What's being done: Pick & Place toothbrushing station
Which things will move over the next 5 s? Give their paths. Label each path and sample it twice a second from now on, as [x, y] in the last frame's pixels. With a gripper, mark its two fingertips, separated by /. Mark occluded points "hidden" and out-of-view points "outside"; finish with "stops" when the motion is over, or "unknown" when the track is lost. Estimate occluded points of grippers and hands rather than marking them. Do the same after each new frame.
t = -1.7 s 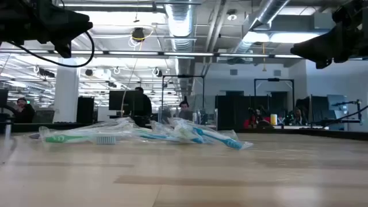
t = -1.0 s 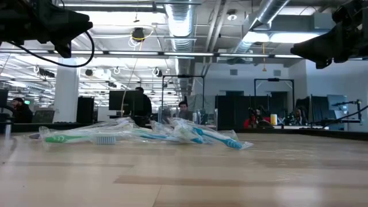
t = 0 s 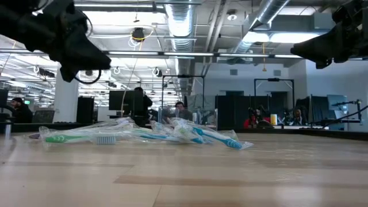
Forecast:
wrapped purple toothbrush: [102, 125] [102, 125] [102, 125] [102, 125] [102, 125] [102, 125] [102, 126] [101, 128] [103, 125] [107, 115] [125, 80]
robot's left gripper: [111, 69]/[112, 64] [98, 99]/[100, 94] [86, 104]/[88, 99] [98, 97]/[100, 92] [93, 110]/[95, 107] [84, 116]/[89, 111] [79, 128]/[86, 124] [75, 137]/[82, 133] [81, 134]/[81, 134] [94, 112]/[94, 112] [117, 81]/[117, 81]
robot's right gripper: [294, 48]/[291, 51] [294, 48]/[291, 51] [294, 47]/[291, 50] [294, 43]/[291, 47] [294, 43]/[291, 47] [294, 43]/[291, 47] [294, 43]/[291, 47] [294, 43]/[291, 47] [294, 43]/[291, 47] [294, 43]/[291, 47] [293, 38]/[291, 43]

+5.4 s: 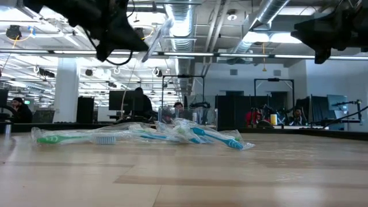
wrapped purple toothbrush: [156, 39] [176, 16] [183, 24] [184, 25] [183, 25] [181, 24] stops
robot's left gripper: [150, 48]/[150, 48] [171, 31]/[171, 31] [179, 38]/[179, 38] stops
robot's right gripper: [294, 27]/[291, 33] [287, 15]/[284, 21] [254, 8]/[252, 14] [209, 2]/[209, 8] outside/[190, 6] outside/[177, 4] [176, 2]/[176, 8] outside/[177, 6] outside outside/[174, 2] outside

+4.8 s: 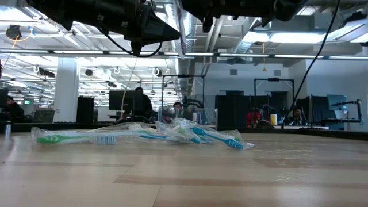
wrapped purple toothbrush: [179, 24] [178, 26] [182, 32] [188, 45] [198, 63] [206, 70] [210, 73] [211, 77] [207, 88] [206, 95] [205, 98]
robot's left gripper: [179, 36]/[179, 36] [179, 36]/[179, 36] [178, 37]/[178, 37] [176, 41]/[176, 41] stops
robot's right gripper: outside/[174, 1] outside [176, 10]/[176, 10] [182, 24]/[182, 24] [192, 46]/[192, 46] [200, 54]/[200, 54] [206, 57]/[206, 57] [210, 58]/[210, 58] [205, 72]/[205, 72] [203, 84]/[203, 84] [202, 86]/[202, 87]

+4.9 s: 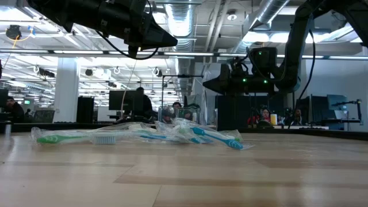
wrapped purple toothbrush: [205, 98] [205, 99] [205, 99] [206, 100] [209, 101] [213, 102] [216, 103] stops
robot's right gripper: [202, 85]/[203, 86] [201, 87]/[202, 88] [200, 85]/[203, 89] [201, 85]/[204, 89] [200, 83]/[203, 88] [200, 87]/[203, 92] [205, 73]/[209, 78] [205, 65]/[209, 70] [202, 55]/[204, 60] [205, 53]/[205, 59] [208, 52]/[206, 59]

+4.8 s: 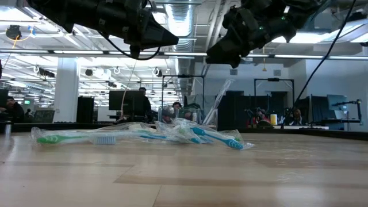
wrapped blue toothbrush: [211, 135] [211, 135] [211, 135] [211, 135] [211, 135] [211, 134] [210, 134] [211, 135] [212, 135] [208, 137] [201, 134]
robot's right gripper: [206, 54]/[206, 61] [213, 49]/[210, 57] [221, 61]/[219, 68] [209, 111]/[209, 116] [201, 115]/[201, 121] [196, 123]/[197, 128] [190, 116]/[192, 122] [191, 119]/[193, 124] [193, 120]/[194, 125] [191, 132]/[193, 137] [180, 126]/[180, 127]

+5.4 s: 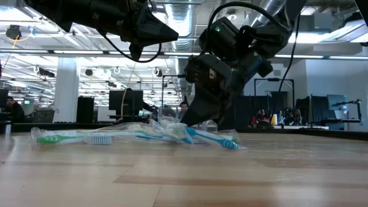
wrapped blue toothbrush: [200, 134] [199, 105] [204, 75] [194, 35] [190, 24] [189, 22] [188, 20] [188, 20] [188, 20] [187, 25] [185, 31]
robot's left gripper: [178, 37]/[178, 37] [178, 37]/[178, 37] [179, 34]/[179, 34] [181, 25]/[181, 25] [181, 23]/[183, 11] [180, 23]/[184, 8] [181, 16]/[183, 3] [181, 12]/[183, 4] [183, 6]/[183, 5] [183, 6]/[183, 5] [182, 14]/[182, 14]
robot's right gripper: [180, 125]/[180, 125] [185, 85]/[185, 85] [193, 58]/[193, 58] [191, 23]/[191, 23] [187, 11]/[187, 11] [185, 3]/[185, 3] [185, 3]/[185, 3] [185, 2]/[185, 2] [184, 3]/[184, 3] [184, 3]/[184, 3] [185, 5]/[185, 10]

